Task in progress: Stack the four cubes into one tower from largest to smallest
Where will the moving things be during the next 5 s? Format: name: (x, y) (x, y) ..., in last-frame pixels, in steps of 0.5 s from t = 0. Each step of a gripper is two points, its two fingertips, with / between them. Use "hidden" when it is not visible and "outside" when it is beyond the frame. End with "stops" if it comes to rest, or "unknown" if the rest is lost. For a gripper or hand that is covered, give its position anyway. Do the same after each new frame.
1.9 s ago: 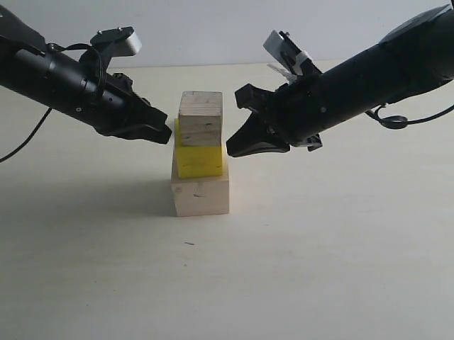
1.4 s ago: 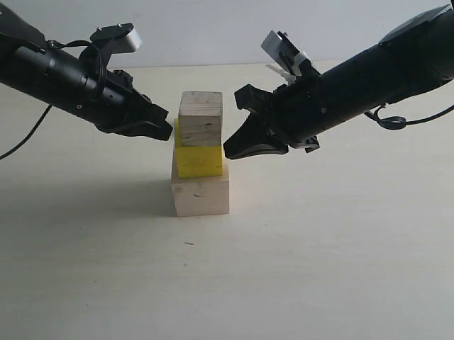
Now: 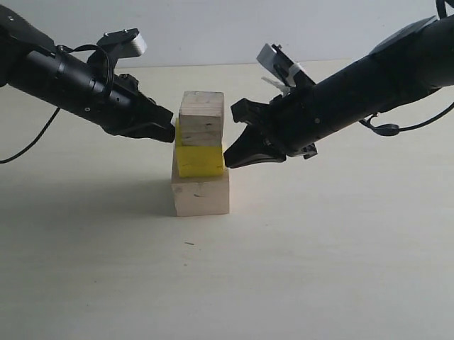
robot's left gripper: (175, 136)/(176, 136) (176, 140)/(176, 140) (168, 152)/(169, 153) (170, 150)/(171, 150) (173, 154)/(174, 154) (173, 154)/(174, 154) (171, 157)/(171, 157) (167, 146)/(167, 146) (165, 138)/(165, 138) (165, 138)/(165, 138) (163, 128)/(163, 128)
robot's right gripper: (225, 162)/(225, 163) (224, 168)/(224, 168) (220, 159)/(220, 159) (222, 150)/(222, 150) (220, 144)/(220, 144) (221, 143)/(221, 143) (221, 142)/(221, 142) (237, 109)/(237, 109) (228, 106)/(229, 106) (224, 109)/(224, 109) (220, 109)/(220, 109)

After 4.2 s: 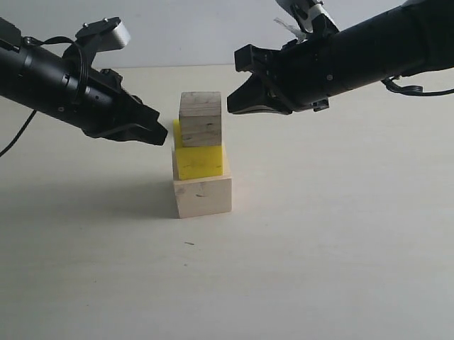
robot's left gripper: (165, 138)/(165, 138) (165, 136)/(165, 136) (163, 127)/(163, 127) (163, 127)/(163, 127) (163, 127)/(163, 127) (163, 127)/(163, 127) (164, 128)/(164, 128) (115, 84)/(116, 84) (120, 66)/(121, 66) (144, 22)/(144, 22) (150, 42)/(175, 40)
robot's right gripper: (227, 107)/(228, 107) (219, 110)/(219, 110) (220, 109)/(220, 109) (214, 106)/(214, 106) (214, 105)/(214, 105) (214, 108)/(215, 108) (213, 106)/(213, 106) (298, 54)/(298, 54) (340, 96)/(341, 96) (337, 116)/(337, 116) (336, 117)/(336, 117)

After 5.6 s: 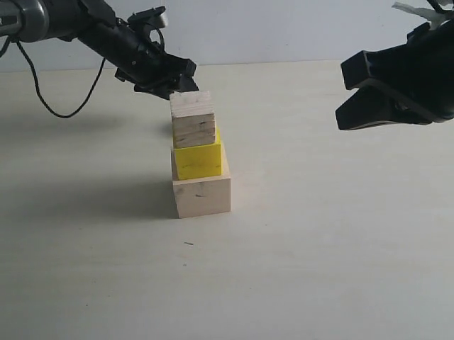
small wooden cube: hidden hidden hidden hidden (179, 122) (162, 122) (155, 122) (155, 122) (154, 117) (146, 81) (138, 46)
robot's left gripper: (174, 94)/(198, 93) (174, 98)/(199, 98) (175, 107)/(199, 106) (177, 113)/(201, 112) (168, 113)/(185, 112) (135, 108)/(154, 108) (146, 99)/(167, 110) (148, 108)/(168, 119) (151, 114)/(166, 121) (139, 73)/(154, 81) outside
robot's right gripper: (336, 121)/(336, 121) (336, 121)/(336, 121) (336, 122)/(336, 122) (336, 122)/(336, 122) (336, 121)/(336, 121) (336, 118)/(336, 118) (336, 122)/(336, 122) (336, 122)/(336, 122) (336, 122)/(336, 122) (336, 122)/(336, 122) (336, 133)/(336, 133)

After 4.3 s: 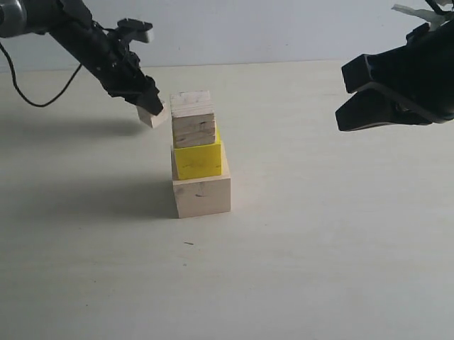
small wooden cube: (152, 112) (138, 46) hidden (175, 7) (183, 24) (191, 40) (199, 57) (192, 62) (189, 67) (189, 75) (187, 79)
robot's left gripper: (147, 104)/(162, 112) (131, 35)/(146, 45) outside outside (173, 19)/(212, 10) (173, 44)/(215, 32) (180, 56)/(221, 42) (178, 59)/(219, 46) (171, 68)/(213, 55) (169, 72)/(210, 60) (170, 76)/(211, 65)
robot's right gripper: (336, 122)/(336, 122) (336, 125)/(336, 125) (335, 134)/(335, 134) (334, 135)/(334, 135) (342, 137)/(343, 137) (377, 116)/(377, 116) (379, 137)/(380, 137) (360, 144)/(360, 144) (345, 152)/(345, 152) stops

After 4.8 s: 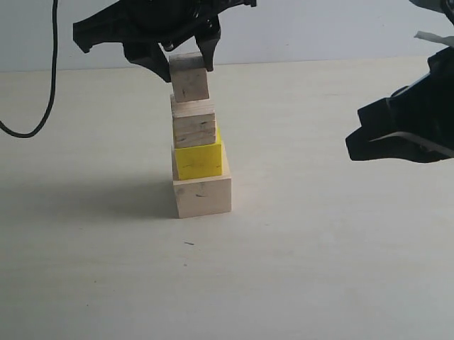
small wooden cube: (189, 77) (185, 83) (184, 87) (189, 89) (187, 88) (187, 86) (188, 85) (188, 86) (190, 87) stops
robot's left gripper: (171, 76)/(211, 65) (170, 76)/(211, 65) (165, 85)/(205, 75) (170, 86)/(211, 77) (168, 85)/(209, 76) (169, 85)/(209, 75) (171, 83)/(211, 73) (171, 82)/(212, 73) (168, 83)/(217, 71) (169, 82)/(219, 69) (154, 12)/(169, 8)

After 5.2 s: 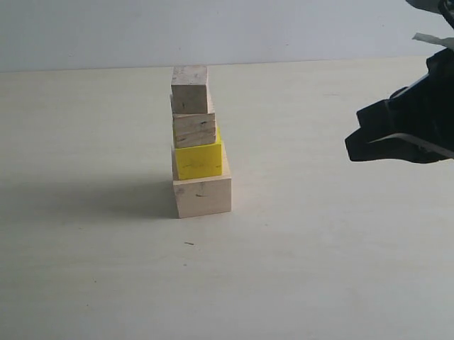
robot's left gripper: outside (111, 67)/(111, 68) (87, 103)/(88, 103) (108, 116)/(109, 116) (115, 107)/(116, 107) (123, 100)/(123, 100) (123, 100)/(123, 100) (124, 99)/(124, 100) (125, 107)/(125, 107) (153, 148)/(154, 148) (152, 163)/(153, 163)
robot's right gripper: (344, 152)/(345, 152) (308, 154)/(308, 154) (250, 77)/(250, 77) (228, 82)/(228, 82) (211, 86)/(211, 87) (208, 87)/(208, 87) (208, 85)/(208, 85) (207, 79)/(207, 79) (225, 78)/(225, 78) (267, 83)/(267, 83) (276, 114)/(276, 114)

